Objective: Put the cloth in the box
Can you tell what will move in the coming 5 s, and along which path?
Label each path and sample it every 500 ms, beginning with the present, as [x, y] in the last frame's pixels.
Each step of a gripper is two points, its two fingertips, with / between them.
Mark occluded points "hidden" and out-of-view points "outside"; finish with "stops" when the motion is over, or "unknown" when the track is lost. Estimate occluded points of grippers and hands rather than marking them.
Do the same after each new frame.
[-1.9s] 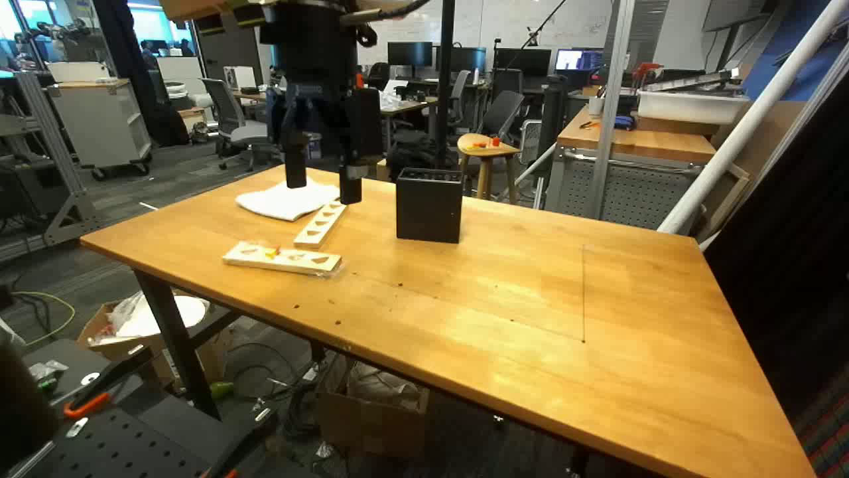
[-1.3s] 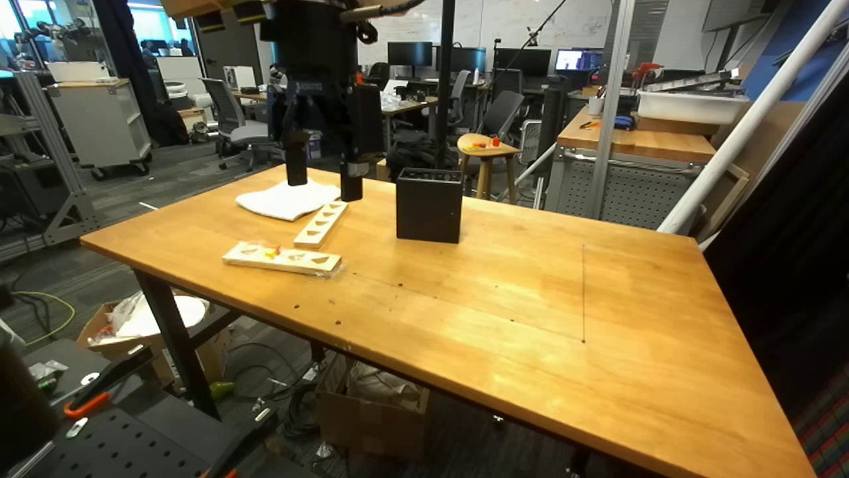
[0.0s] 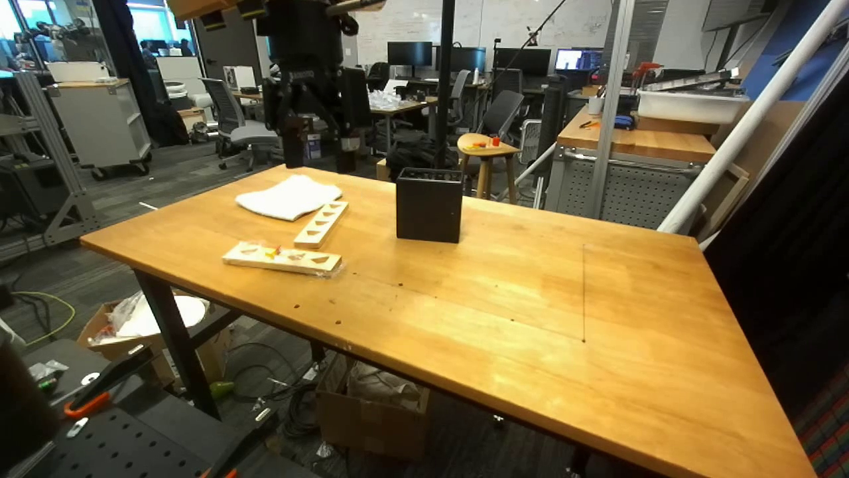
gripper: [347, 174]/[298, 170] [343, 132]/[303, 136] [354, 108]/[317, 117] [338, 104]/[304, 113] [324, 120]/[292, 126] [321, 149]/[289, 152] [313, 167]/[281, 166] [314, 183]/[282, 181] [320, 199]/[288, 198] [320, 199]/[293, 198] [320, 200]/[312, 199]

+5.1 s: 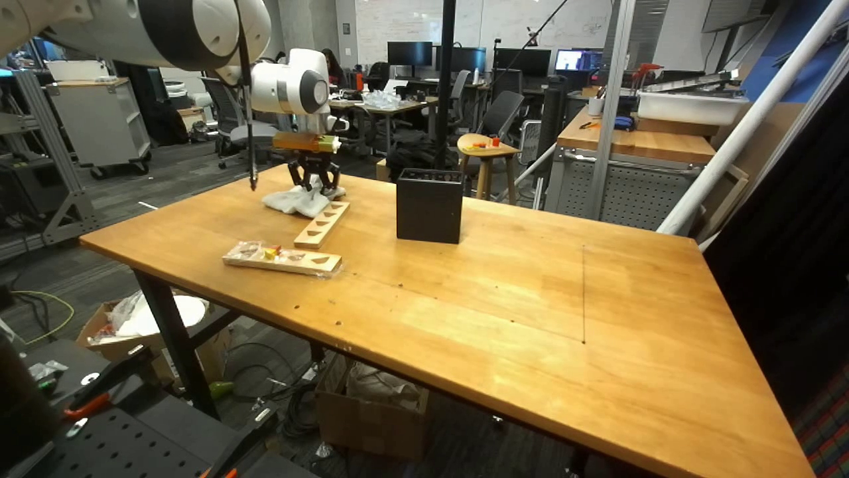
white cloth: [304, 199] [317, 193] [343, 166] [398, 142] [438, 142] [440, 149] [435, 157] [433, 164] [432, 171] stops
gripper: [322, 200]/[314, 199] [331, 189]/[324, 189] [351, 157]/[342, 156] [408, 128]/[398, 129] [458, 126]/[447, 128] [451, 134]/[440, 136] [450, 154]/[439, 154] [461, 158]/[450, 158] [445, 169]/[435, 169] [441, 177]/[431, 177] [439, 185]/[429, 184]

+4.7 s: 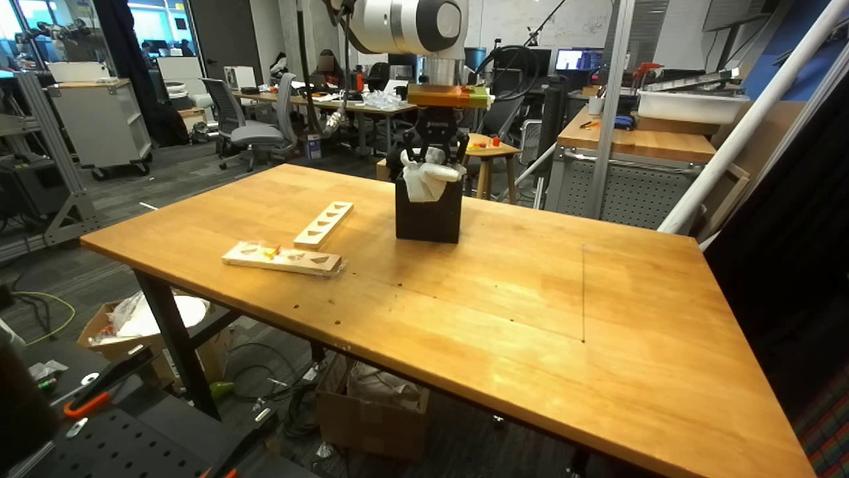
white cloth: [430, 177] [432, 175] [437, 177] [448, 176] [467, 175] stops
black box: [428, 206] [428, 207] [434, 211] [445, 213] [465, 214] stops
gripper: [439, 181]/[429, 180] [439, 189]/[429, 189] [433, 203]/[423, 201] [448, 205]/[438, 203] [477, 183]/[458, 181] [475, 173]/[471, 173] [489, 151]/[484, 151] [504, 151]/[502, 151] [501, 166]/[500, 167] [495, 168]/[494, 168] [471, 166]/[470, 166]

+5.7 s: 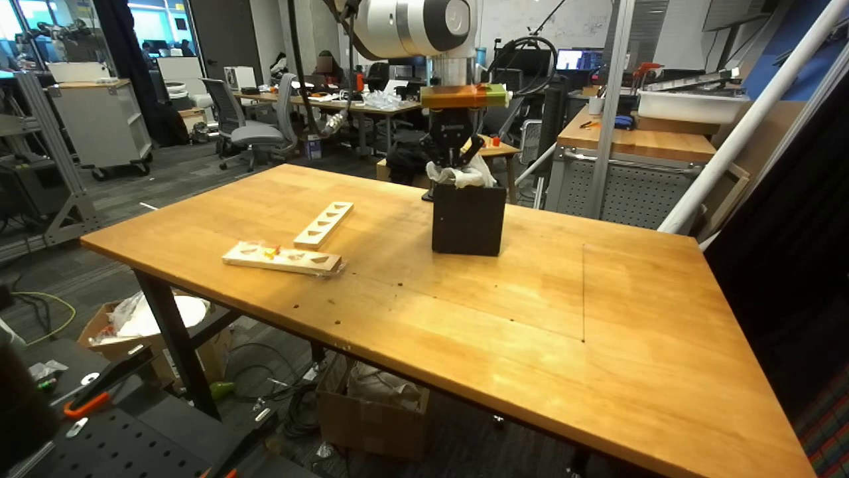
white cloth: [464, 178] [464, 178] [464, 179] [464, 179] [465, 175] [466, 174] [466, 175] [465, 178] [463, 185] [461, 191] [459, 194]
gripper: [453, 186]/[452, 186] [451, 192]/[450, 192] [452, 189]/[451, 189] [455, 184]/[454, 184] [470, 165]/[469, 165] [481, 150]/[480, 150] [472, 165]/[471, 165] [465, 181]/[464, 181] [462, 193]/[461, 193] [456, 201]/[455, 201] [455, 205]/[454, 205]

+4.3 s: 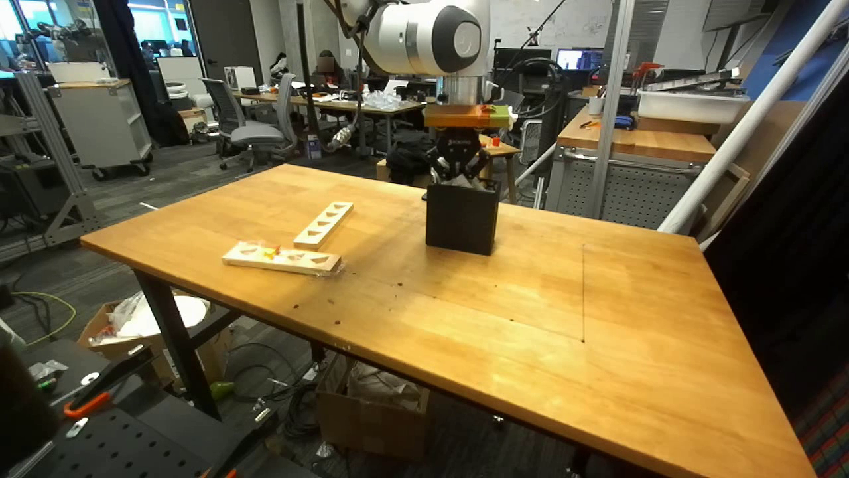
gripper: [458, 199]/[457, 199] [456, 202]/[455, 202] [453, 212]/[453, 212] [456, 217]/[455, 216] [469, 199]/[468, 199] [476, 164]/[475, 164] [449, 149]/[449, 149] [432, 151]/[431, 151] [434, 154]/[434, 154] [439, 165]/[439, 165] [449, 173]/[448, 173]

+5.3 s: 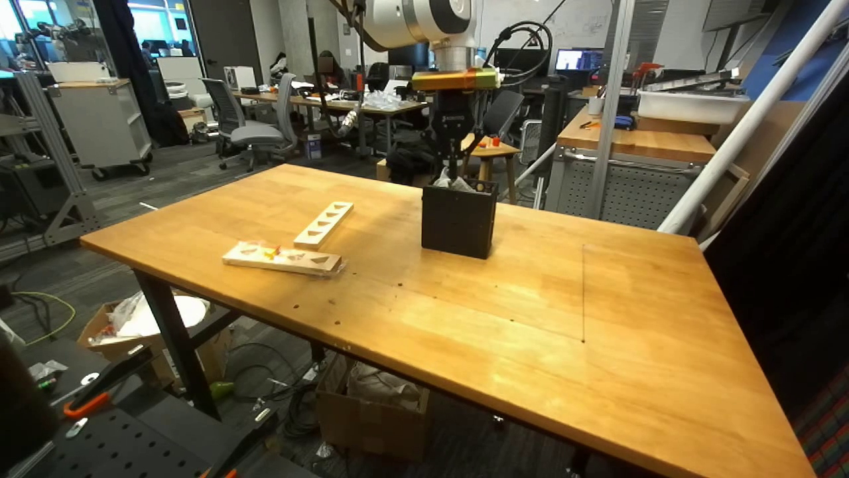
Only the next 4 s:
gripper: [456, 180]/[455, 180] [460, 190]/[459, 190] [458, 199]/[457, 198] [457, 212]/[456, 212] [457, 221]/[456, 220] [458, 220]/[458, 220] [474, 207]/[473, 207] [491, 181]/[490, 181] [493, 174]/[491, 174]

